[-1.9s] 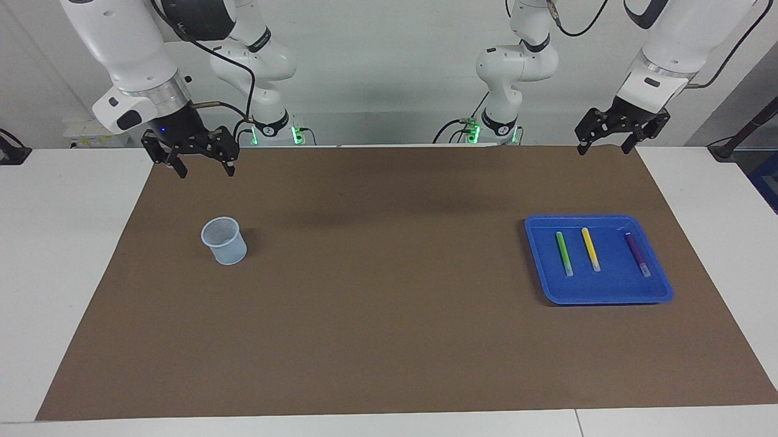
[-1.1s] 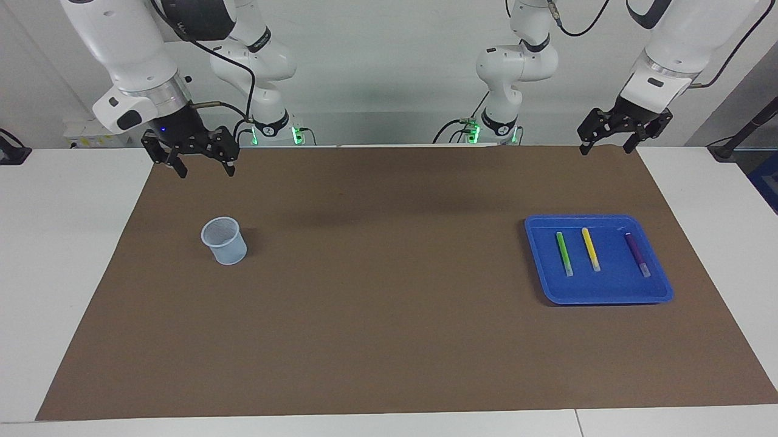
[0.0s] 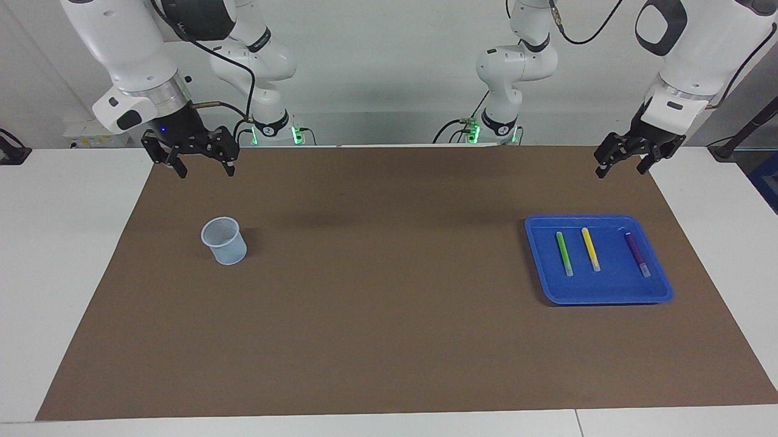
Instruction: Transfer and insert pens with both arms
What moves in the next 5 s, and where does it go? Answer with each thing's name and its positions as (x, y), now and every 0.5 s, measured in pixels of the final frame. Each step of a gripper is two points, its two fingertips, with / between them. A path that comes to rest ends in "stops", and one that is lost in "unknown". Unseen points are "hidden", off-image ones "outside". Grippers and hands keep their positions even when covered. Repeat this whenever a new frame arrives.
green pen: (564, 254) (564, 254) (564, 254) (564, 254) (564, 254) (564, 254) (564, 254) (564, 254) (563, 250) (569, 243) (575, 225)
robot's left gripper: (602, 174)/(641, 170) (606, 191)/(641, 187) (588, 215)/(622, 210) (574, 226)/(607, 222) (561, 240)/(593, 237) (554, 257)/(584, 255) (552, 265)/(580, 263) (557, 266)/(573, 265) (562, 265)/(567, 264) (572, 256)/(578, 255) (580, 239)/(585, 236)

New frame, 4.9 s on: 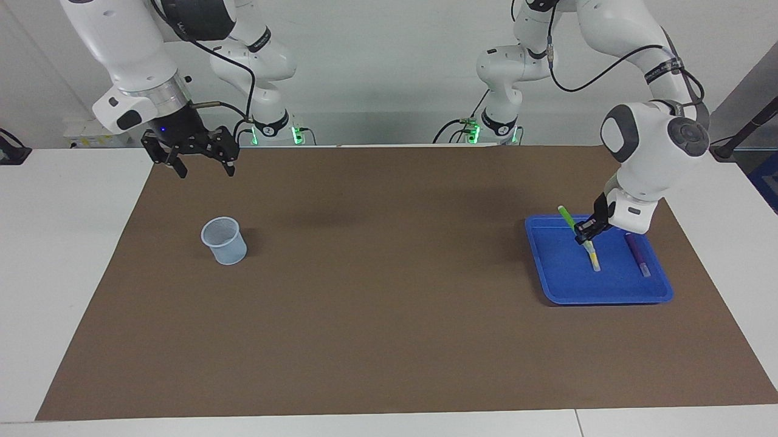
green pen: (576, 228) (568, 210) (551, 187) (521, 166) (509, 159) (503, 157) (499, 155) (496, 153) stops
robot's left gripper: (580, 242)/(585, 240) (578, 224)/(581, 220) (565, 196)/(565, 191) (530, 174)/(530, 169) (520, 169)/(520, 164) (513, 167)/(512, 161) (510, 165)/(509, 160) (507, 163)/(506, 158) stops
robot's right gripper: (186, 175)/(230, 173) (186, 175)/(230, 173) (186, 175)/(230, 173) (204, 163)/(249, 159) (228, 163)/(272, 151) (317, 167)/(354, 151) (373, 153)/(406, 140) (428, 143)/(458, 130) (460, 138)/(490, 127) (470, 143)/(491, 135) (476, 146)/(493, 140)

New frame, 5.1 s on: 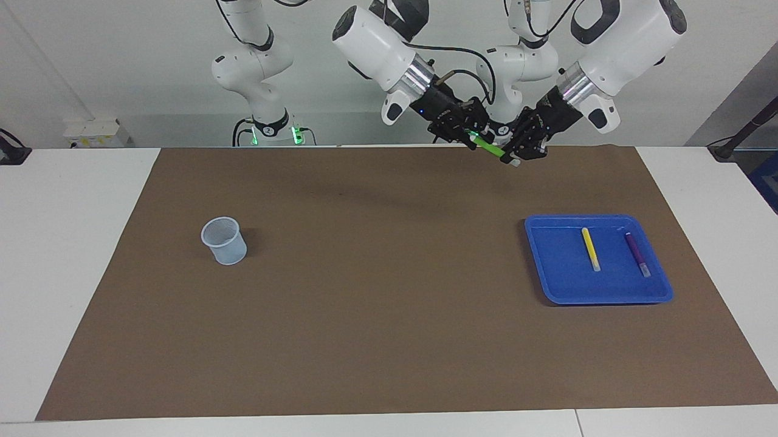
green pen: (492, 151) (492, 150) (493, 150) (481, 159) (414, 177) (315, 192) (237, 210) (229, 225) (221, 232) (226, 239) (226, 239)
robot's left gripper: (505, 161)/(504, 156) (503, 161)/(502, 155) (504, 164)/(502, 152) (512, 169)/(506, 143) (532, 167)/(539, 153) (545, 172)/(565, 168) (564, 202)/(590, 201) (579, 228)/(607, 229) (583, 249)/(610, 251) (587, 259)/(614, 260) (584, 259)/(605, 261)
robot's right gripper: (477, 147)/(493, 141) (483, 146)/(489, 144) (483, 147)/(489, 145) (474, 153)/(480, 151) (414, 180)/(420, 177) (313, 193)/(320, 190) (230, 207)/(236, 203) (225, 222)/(231, 218) (217, 228)/(223, 224) (208, 234)/(228, 219) (211, 232)/(240, 210)

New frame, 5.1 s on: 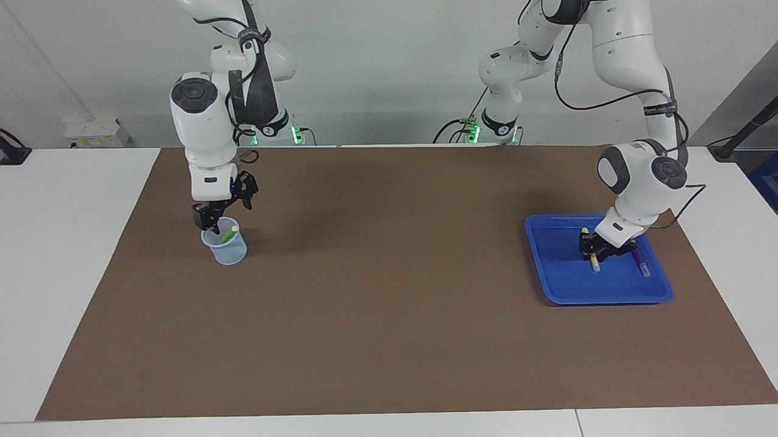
yellow pen: (591, 249) (592, 249) (600, 240) (589, 227) (568, 210) (545, 186) (521, 163) (501, 141) (494, 137) (487, 132) (487, 132)
robot's left gripper: (586, 259)/(602, 260) (592, 257)/(598, 258) (602, 249)/(607, 249) (595, 237)/(599, 235) (575, 222)/(577, 218) (557, 195)/(557, 191) (521, 175)/(520, 171) (508, 152)/(507, 147) (494, 143)/(493, 138) stops
robot's right gripper: (217, 232)/(247, 209) (227, 225)/(259, 205) (240, 218)/(274, 200) (257, 210)/(290, 196) (263, 206)/(297, 194) (273, 203)/(306, 193) (307, 192)/(339, 183) (338, 168)/(368, 159) (386, 144)/(417, 136) (439, 117)/(469, 105) (455, 111)/(485, 97)

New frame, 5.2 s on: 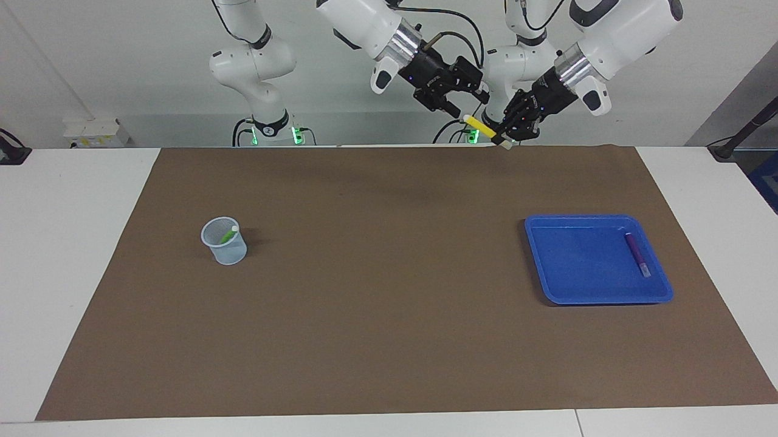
yellow pen: (487, 132) (487, 131) (488, 131) (489, 130) (489, 130) (487, 130) (465, 141) (393, 163) (298, 180) (237, 197) (222, 215)
robot's left gripper: (495, 142)/(494, 137) (495, 141)/(494, 136) (495, 141)/(494, 136) (496, 140)/(495, 135) (495, 139)/(495, 134) (496, 140)/(494, 133) (507, 144)/(502, 119) (542, 152)/(546, 135) (562, 163)/(580, 153) (581, 192)/(605, 185) (592, 217)/(621, 213)
robot's right gripper: (461, 115)/(488, 101) (474, 124)/(488, 117) (478, 123)/(485, 120) (471, 126)/(488, 118) (478, 124)/(484, 121) (477, 124)/(484, 121) (465, 134)/(472, 131) (390, 163)/(397, 160) (291, 182)/(297, 179) (222, 193)/(229, 190) (216, 213)/(222, 209)

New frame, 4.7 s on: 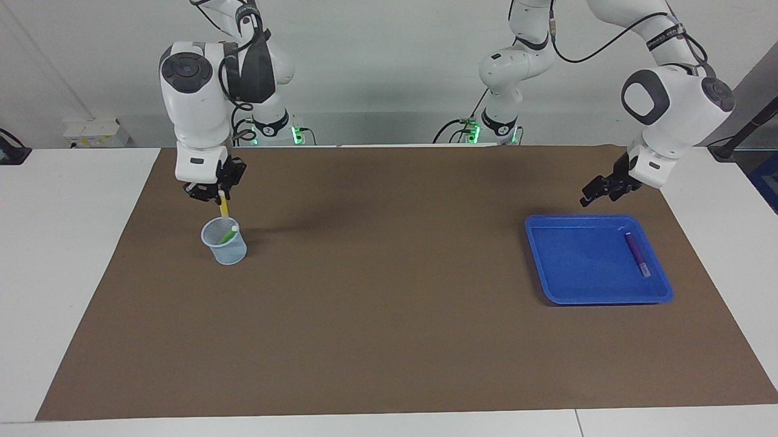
yellow pen: (224, 204) (221, 222) (222, 228) (225, 237) stops
robot's left gripper: (585, 205)/(612, 200) (597, 224)/(627, 221) (611, 244)/(643, 242) (618, 253)/(650, 252) (619, 262)/(651, 260) (620, 263)/(651, 262) (614, 274)/(643, 270) (611, 277)/(637, 272) (618, 269)/(647, 269) (611, 262)/(637, 263) (618, 261)/(646, 262)
robot's right gripper: (218, 203)/(225, 199) (217, 217)/(223, 213) (210, 222)/(227, 211) (220, 221)/(251, 200) (244, 218)/(275, 199) (287, 202)/(320, 191) (328, 188)/(357, 184) (365, 171)/(393, 165) (398, 157)/(426, 148) stops

